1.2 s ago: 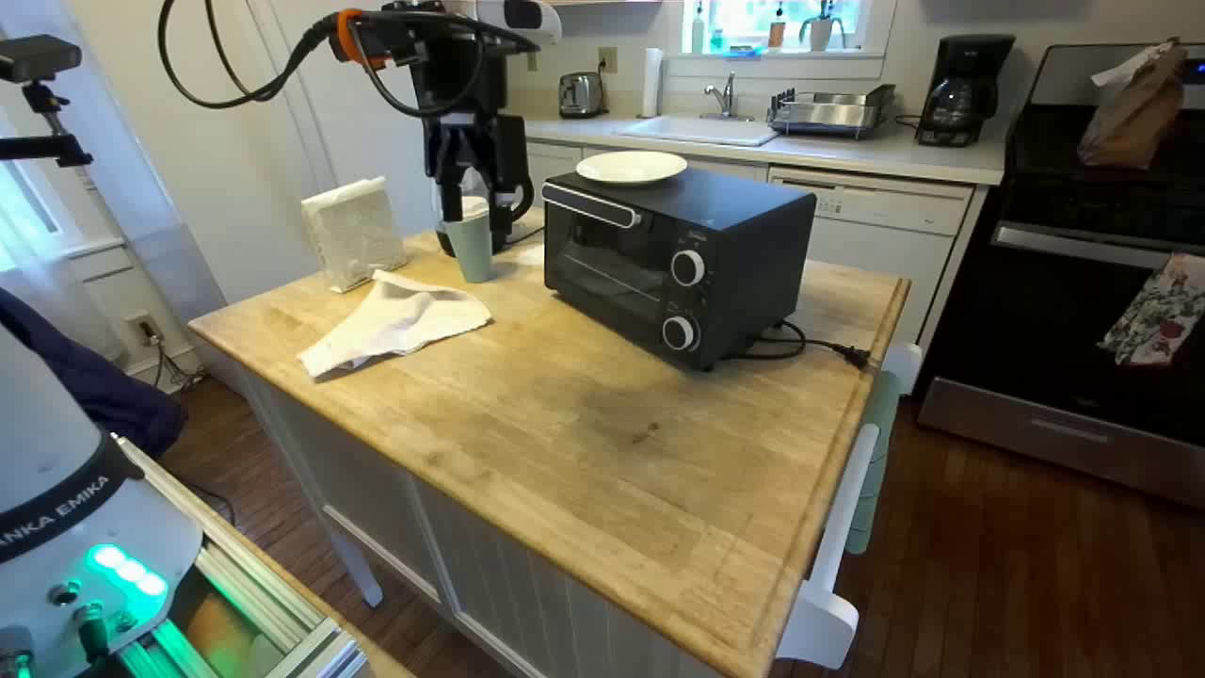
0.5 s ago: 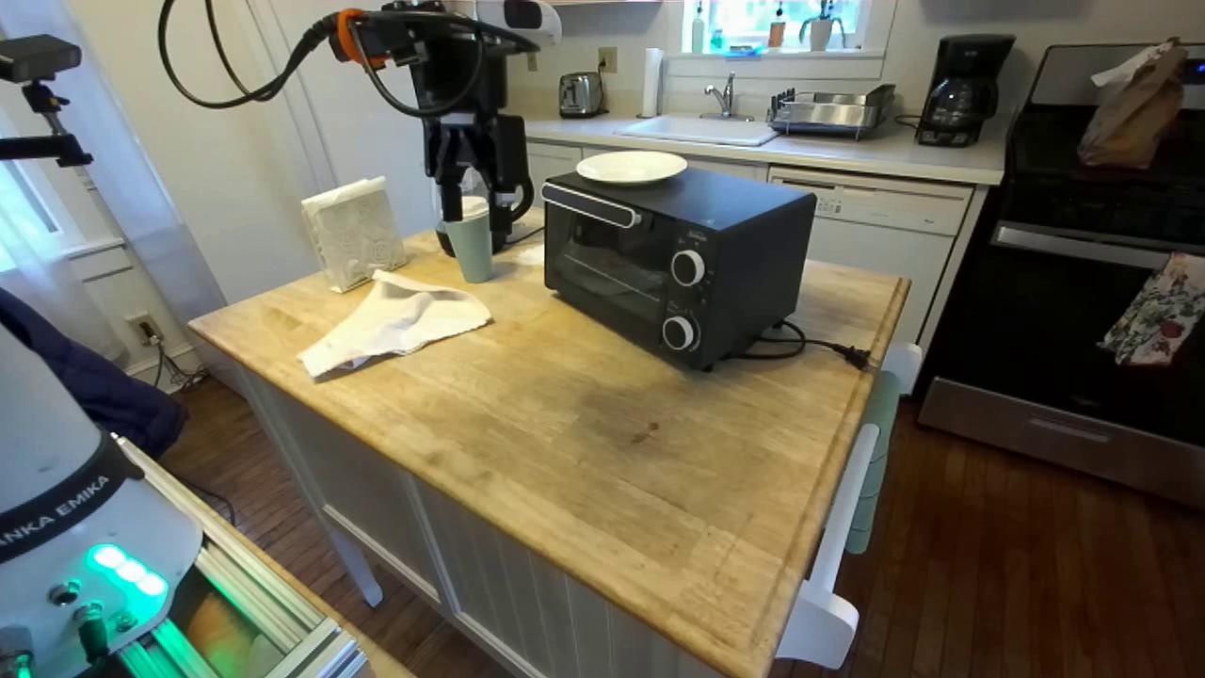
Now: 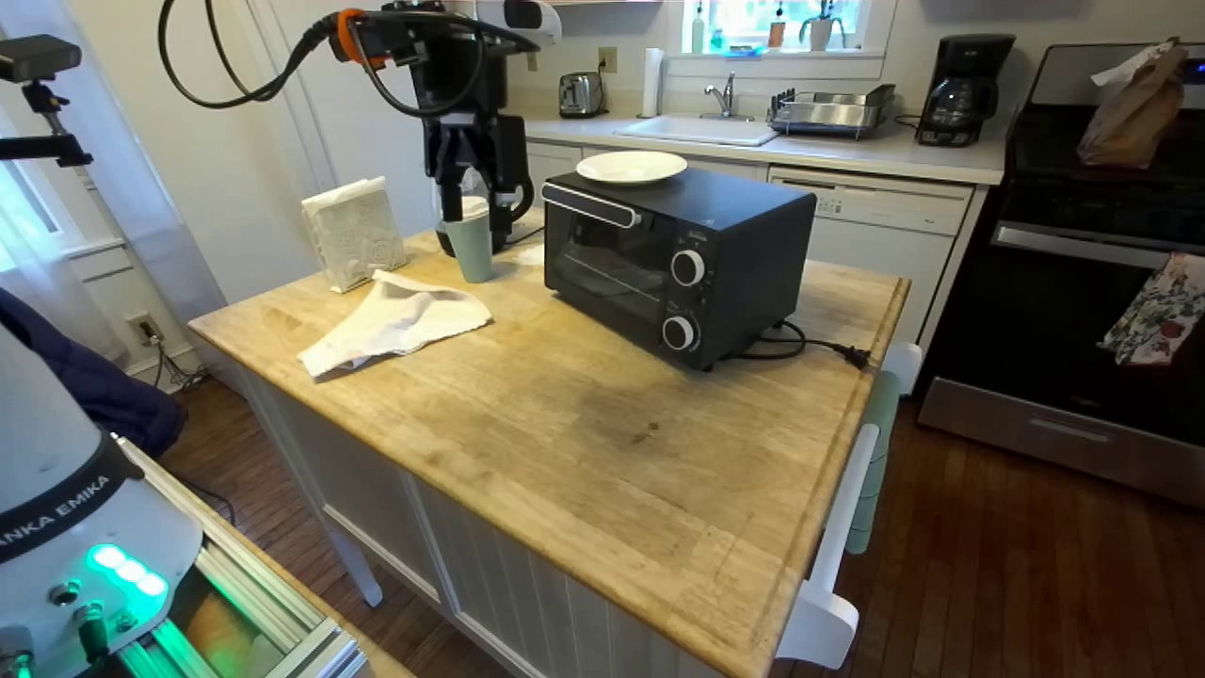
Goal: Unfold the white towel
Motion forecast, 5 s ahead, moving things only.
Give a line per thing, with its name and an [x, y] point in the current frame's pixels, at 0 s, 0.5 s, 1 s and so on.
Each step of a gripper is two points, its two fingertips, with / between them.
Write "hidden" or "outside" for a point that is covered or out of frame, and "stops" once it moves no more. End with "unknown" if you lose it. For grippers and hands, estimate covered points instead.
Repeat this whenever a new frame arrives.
gripper: [501, 231]/[458, 223] [501, 231]/[457, 222] [472, 255]/[425, 234] [452, 279]/[403, 254] [470, 290]/[423, 268] [486, 306]/[440, 290] [496, 316]/[455, 303] [497, 323]/[472, 314] [498, 322]/[475, 314] [487, 312]/[485, 311] [503, 247]/[500, 246]

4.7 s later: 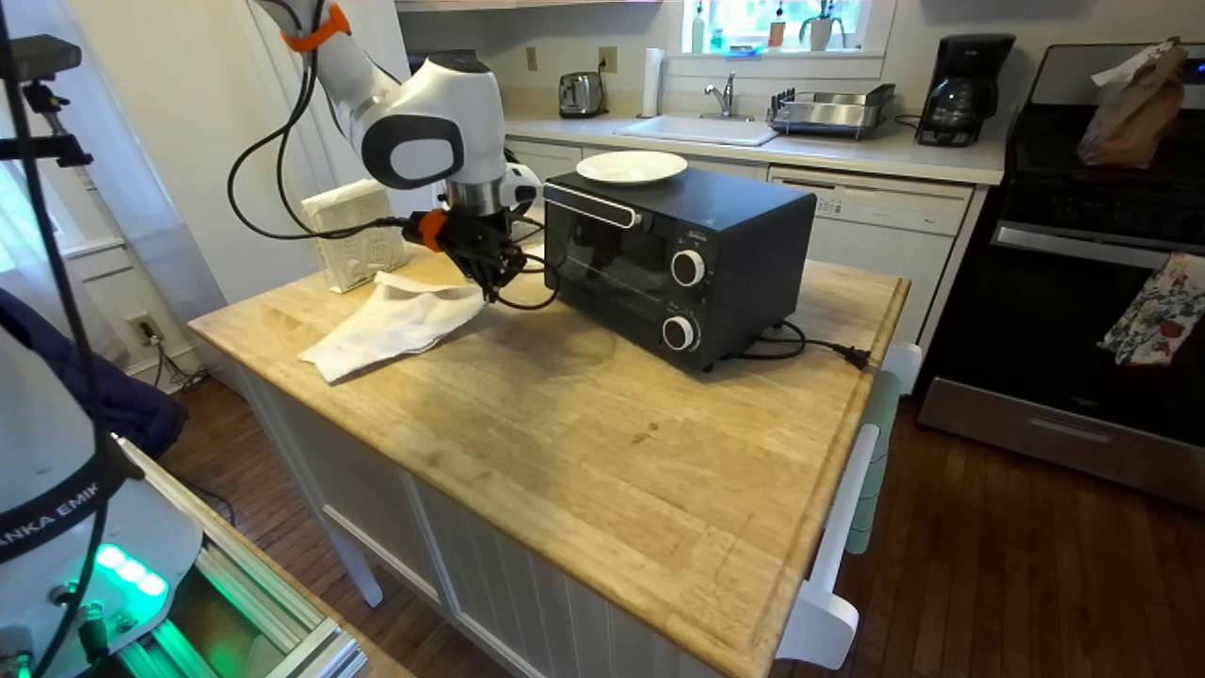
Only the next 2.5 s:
white towel: [392, 324] [429, 333] stops
gripper: [493, 300]/[490, 299] [505, 231]/[496, 231] [510, 234]/[471, 238] [488, 262]/[435, 262] [461, 301]/[413, 293] [472, 313]/[425, 300]

